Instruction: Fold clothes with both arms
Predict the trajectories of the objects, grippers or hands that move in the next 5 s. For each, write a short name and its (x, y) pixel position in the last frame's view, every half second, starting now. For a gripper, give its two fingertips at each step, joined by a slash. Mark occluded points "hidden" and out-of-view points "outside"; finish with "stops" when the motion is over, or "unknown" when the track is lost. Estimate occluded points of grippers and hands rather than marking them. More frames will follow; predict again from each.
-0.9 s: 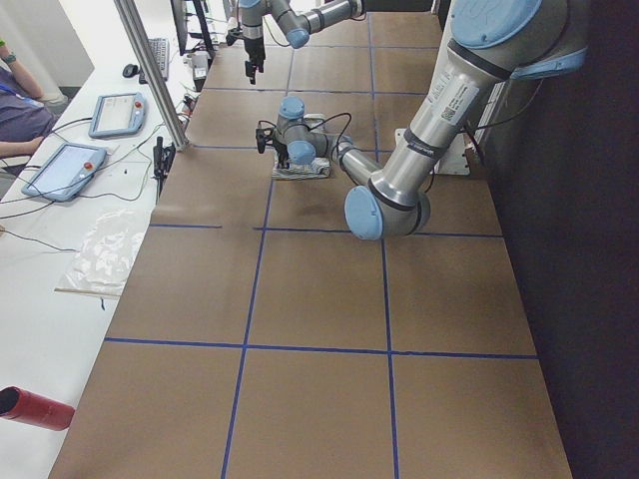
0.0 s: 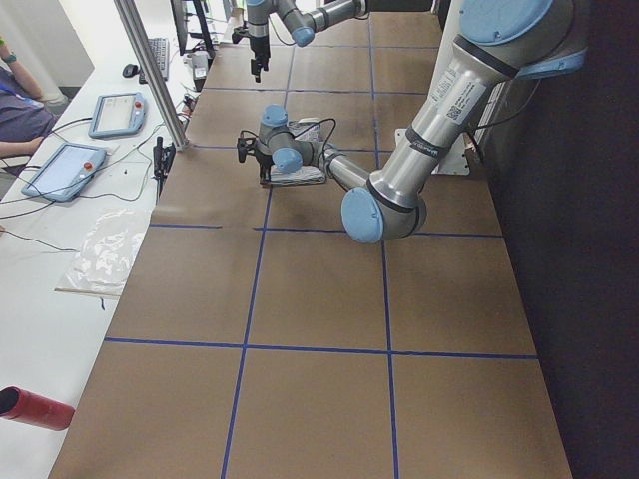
robot's left gripper: (263, 183)/(263, 178) (251, 188)/(252, 169) (233, 199)/(236, 178) (228, 202)/(232, 181) (229, 202)/(233, 180) (228, 202)/(232, 180) (207, 236)/(221, 213) (189, 300)/(215, 277) (204, 347)/(232, 318) (228, 362)/(250, 329) (248, 354)/(264, 319)
robot's right gripper: (259, 84)/(266, 74) (266, 99)/(271, 87) (277, 126)/(278, 111) (277, 135)/(276, 118) (266, 123)/(263, 106) (251, 97)/(247, 81) (251, 45)/(250, 34) (280, 5)/outside outside (315, 0)/outside (311, 6)/outside

